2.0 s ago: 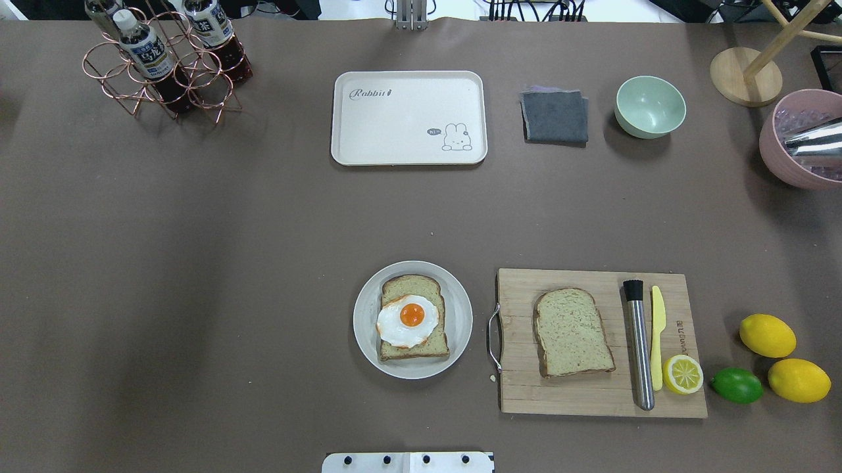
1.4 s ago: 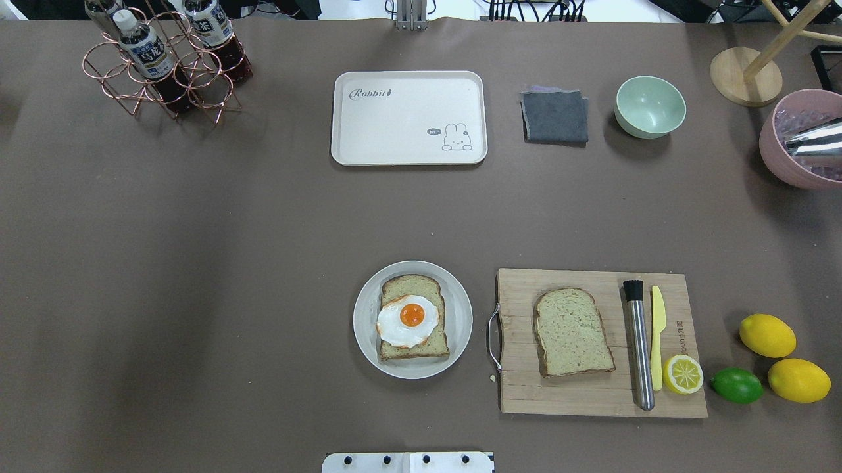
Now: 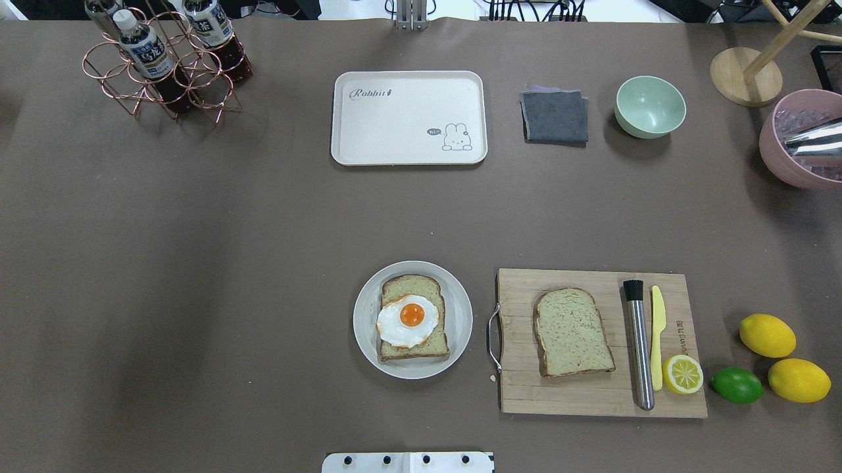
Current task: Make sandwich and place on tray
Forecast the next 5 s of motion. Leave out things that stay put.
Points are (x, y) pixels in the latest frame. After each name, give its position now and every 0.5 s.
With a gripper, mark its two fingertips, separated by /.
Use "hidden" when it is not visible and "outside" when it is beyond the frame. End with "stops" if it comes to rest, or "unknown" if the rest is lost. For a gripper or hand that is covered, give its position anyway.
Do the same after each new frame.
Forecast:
robot's left gripper: outside outside outside outside outside outside outside outside outside (18, 164)/(52, 168) (48, 169)/(83, 172)
robot's right gripper: outside outside outside outside outside outside outside outside (781, 137)/(832, 132) (663, 170)/(710, 171) (577, 234)/(625, 237)

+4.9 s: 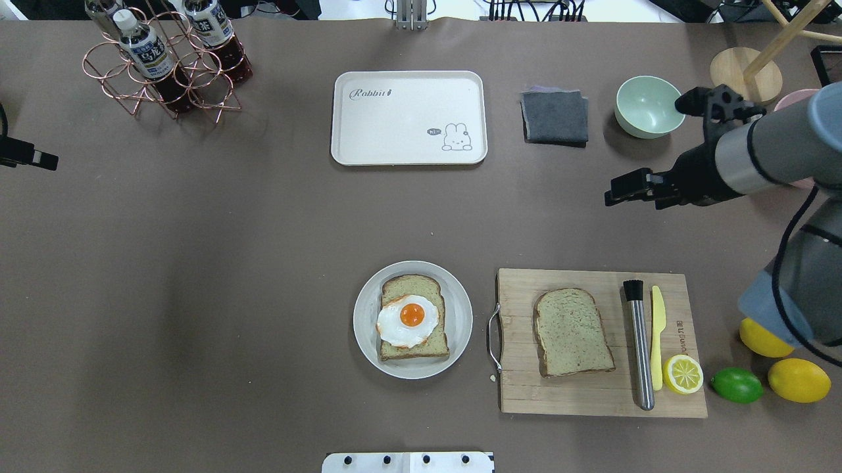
plain bread slice: (574, 332) (574, 332) (574, 332) (574, 332) (574, 332) (574, 332) (572, 332) (570, 331) (563, 326) (547, 314) (515, 308)
robot's right gripper: (584, 225)/(632, 228) (557, 278)/(606, 281) (568, 304)/(616, 306) (577, 314)/(613, 315) (576, 325)/(612, 325) (577, 327)/(611, 328) (580, 328)/(612, 328) (587, 323)/(599, 323) (584, 315)/(588, 316) (570, 302)/(572, 302) (515, 286)/(517, 286)

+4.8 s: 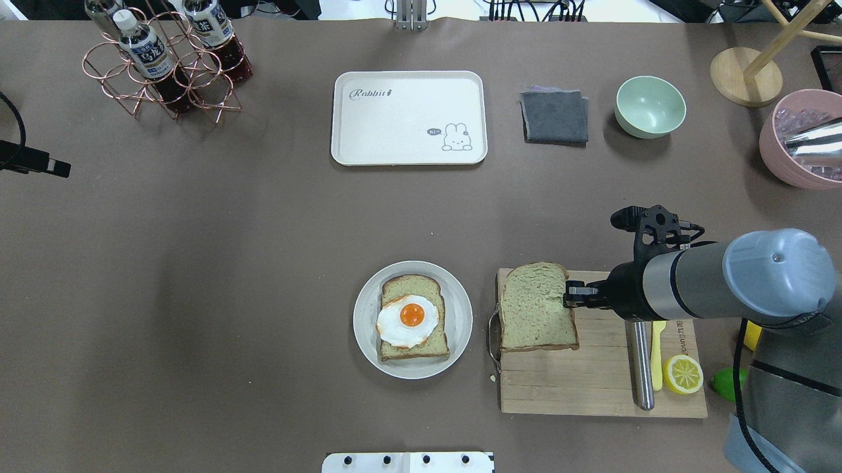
plain bread slice: (538, 307) (487, 309) (437, 311) (412, 312) stops
robot's left gripper: (47, 174)/(82, 178) (46, 176)/(80, 179) (45, 176)/(80, 179) (44, 176)/(80, 179) (45, 175)/(81, 178) (46, 175)/(81, 178) (50, 171)/(85, 172) (110, 180)/(143, 176) (188, 206)/(222, 200) (253, 259)/(288, 255) (323, 305)/(348, 304)
robot's right gripper: (545, 293)/(547, 293) (481, 287)/(483, 287) (453, 303)/(454, 304) (444, 308)/(446, 308) (444, 311)/(446, 311) (438, 309)/(453, 313) (425, 288)/(466, 300) (460, 244)/(504, 261) (530, 210)/(573, 227) (572, 201)/(616, 216) (581, 197)/(624, 211)

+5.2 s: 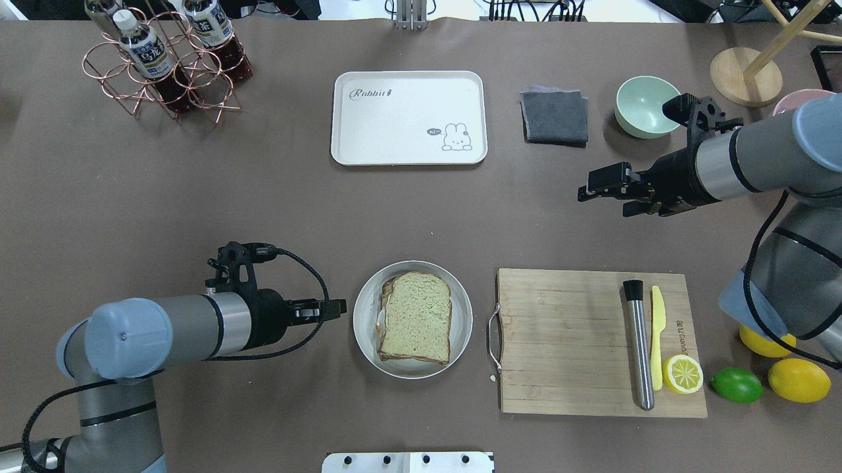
plain bread slice: (416, 318) (416, 318) (416, 318) (417, 311) (422, 277) (427, 220) (425, 155) (421, 132) (411, 101) stops
round white plate: (413, 319) (413, 319) (413, 319) (414, 317) (421, 297) (426, 241) (426, 174) (423, 150) (412, 118) stops
bread slice with egg: (413, 318) (413, 318) (413, 318) (415, 315) (422, 293) (427, 238) (426, 173) (423, 149) (413, 117) stops
fried egg: (408, 321) (408, 321) (408, 321) (409, 317) (416, 293) (421, 237) (421, 172) (419, 149) (409, 116) stops
robot's left gripper: (343, 310)/(367, 309) (353, 311)/(375, 309) (355, 312)/(375, 310) (366, 309)/(367, 309) (368, 298)/(369, 298) (368, 243)/(369, 243) (374, 187)/(375, 187) (372, 149)/(373, 148) (372, 132)/(373, 131) (373, 140)/(374, 139) (372, 143)/(381, 136)

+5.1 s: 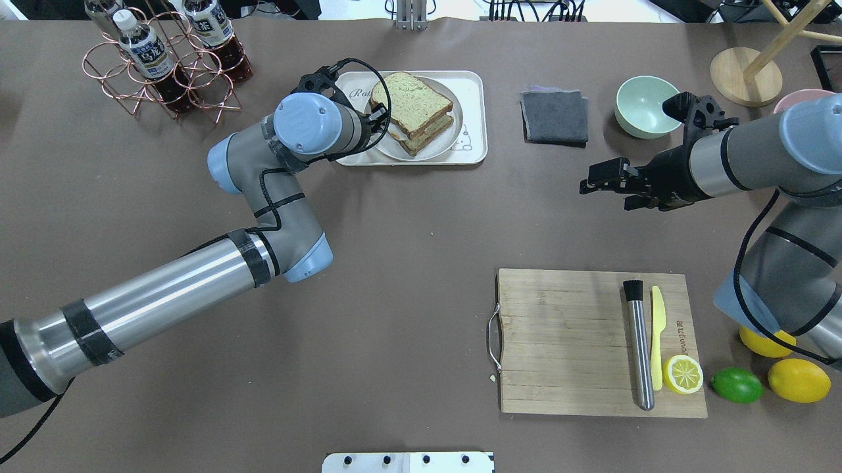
robot's left gripper: (368, 143)/(383, 131) (341, 131)/(376, 105) (276, 130)/(319, 111) (130, 98)/(185, 92) outside/(15, 76) outside outside outside outside outside outside
robot's right gripper: (584, 189)/(627, 204) (584, 189)/(627, 204) (598, 182)/(641, 197) (665, 166)/(714, 172) (805, 159)/outside outside outside outside outside stops

